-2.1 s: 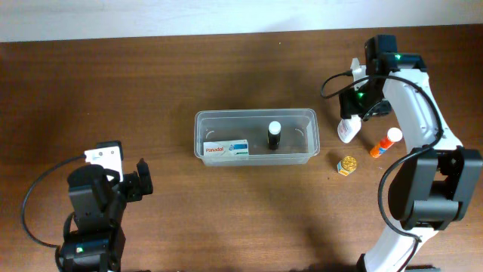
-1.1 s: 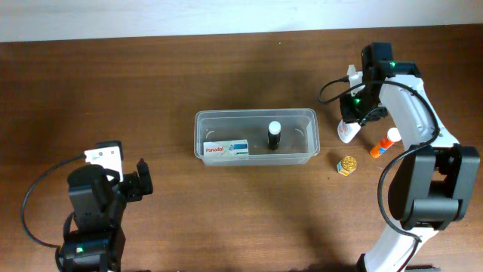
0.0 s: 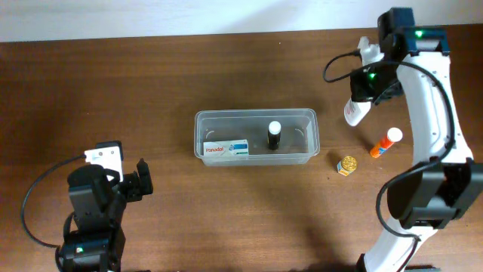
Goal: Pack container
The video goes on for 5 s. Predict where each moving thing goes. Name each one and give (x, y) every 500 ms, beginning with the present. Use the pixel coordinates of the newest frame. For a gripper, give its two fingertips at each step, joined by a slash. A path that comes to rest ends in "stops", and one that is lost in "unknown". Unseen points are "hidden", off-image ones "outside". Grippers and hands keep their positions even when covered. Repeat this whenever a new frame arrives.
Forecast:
white spray bottle: (361, 107) (332, 104) (308, 102) (304, 112) (300, 121) (299, 123) (298, 124) stops
robot's right gripper: (353, 99)/(361, 98) (326, 87)/(335, 85) (301, 95)/(310, 93) (297, 106)/(305, 105) (293, 117)/(301, 116) (291, 116)/(299, 115) (291, 116)/(299, 115) (290, 120)/(298, 119) (290, 122)/(297, 122) (286, 125)/(303, 123) (287, 125)/(303, 123)

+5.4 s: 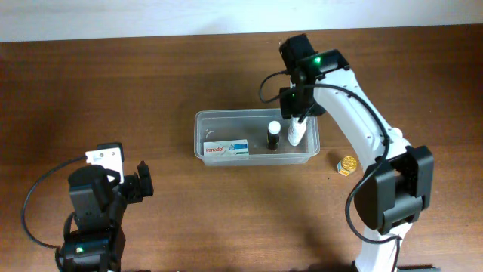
robot's right gripper: (288, 113)/(305, 112) (345, 77)/(367, 80) (396, 101)/(420, 111) (391, 108)/(414, 118) (385, 119)/(407, 128) (379, 128)/(402, 137) (375, 136)/(397, 144) (371, 136)/(394, 144) (372, 136)/(394, 144) (375, 137)/(391, 143) (377, 138)/(390, 143)

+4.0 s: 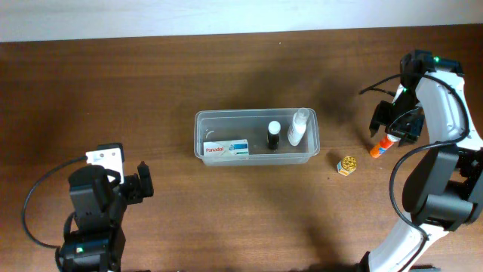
orange tube with white cap: (386, 143) (385, 143) (385, 143) (385, 143) (385, 143) (389, 138) (363, 131) (329, 124) hidden hidden hidden
robot's right gripper: (372, 136)/(394, 144) (375, 137)/(391, 143) (377, 138)/(390, 143) (380, 139)/(388, 142) (381, 140)/(387, 142) (383, 136)/(388, 138) (390, 112)/(395, 113) (328, 122)/(333, 122) (312, 129)/(318, 128) (303, 136)/(309, 136) (297, 143)/(302, 143)

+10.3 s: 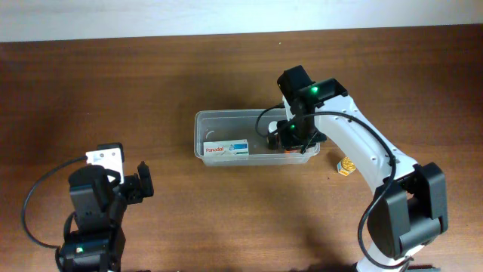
robot's right gripper: (290, 146)/(295, 146) (285, 148)/(301, 145) (287, 147)/(303, 144) (290, 133)/(307, 131) (335, 126)/(356, 128) (332, 138)/(360, 143) (341, 154)/(369, 161) (337, 163)/(364, 170) (328, 162)/(353, 167) stops

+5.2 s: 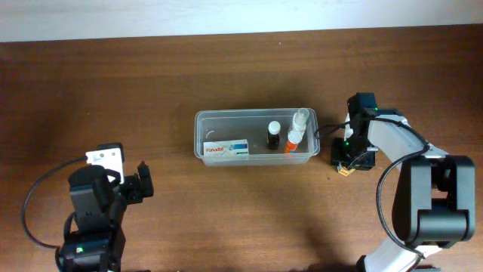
small jar with gold lid: (346, 165) (346, 166) (346, 168) (356, 150) (358, 106) hidden (228, 131) (228, 129) (226, 130) (224, 131) (221, 133)
robot's right gripper: (333, 164)/(351, 167) (336, 165)/(348, 167) (337, 165)/(348, 167) (347, 150)/(358, 152) (354, 99)/(367, 101) (259, 100)/(272, 98) (224, 130)/(235, 126) (221, 126)/(232, 123) (221, 128)/(232, 125) (219, 129)/(230, 126) (217, 131)/(227, 128)

